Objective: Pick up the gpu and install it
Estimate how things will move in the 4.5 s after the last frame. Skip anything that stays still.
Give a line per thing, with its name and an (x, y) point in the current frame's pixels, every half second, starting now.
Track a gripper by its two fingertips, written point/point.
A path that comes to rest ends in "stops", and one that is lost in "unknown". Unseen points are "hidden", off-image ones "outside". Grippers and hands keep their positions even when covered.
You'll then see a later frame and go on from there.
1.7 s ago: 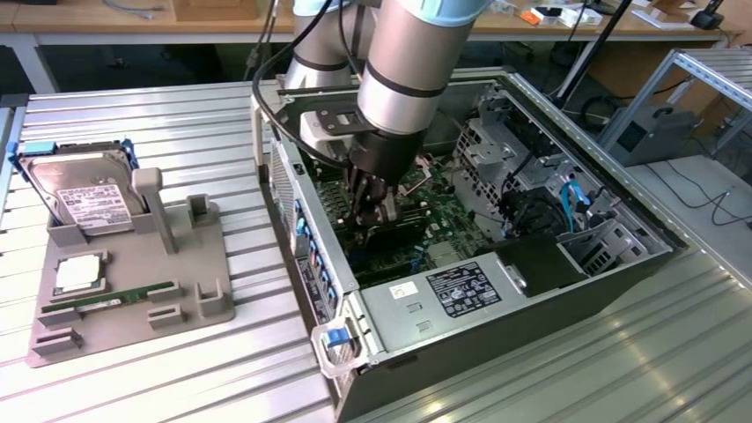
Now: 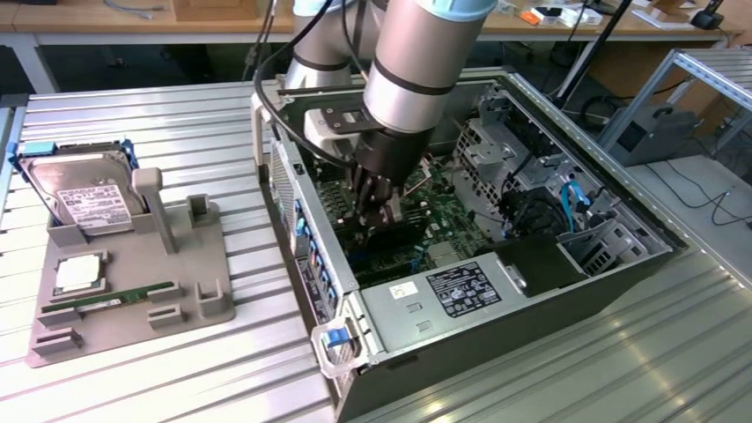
gripper: (357, 227)/(357, 227) (355, 223)/(355, 224) (354, 226)/(355, 227) (354, 228)/(354, 229) (354, 231)/(354, 231) (354, 235)/(355, 235) (355, 232)/(355, 232) (370, 221)/(370, 221) (391, 215)/(392, 215) (415, 208)/(415, 209)

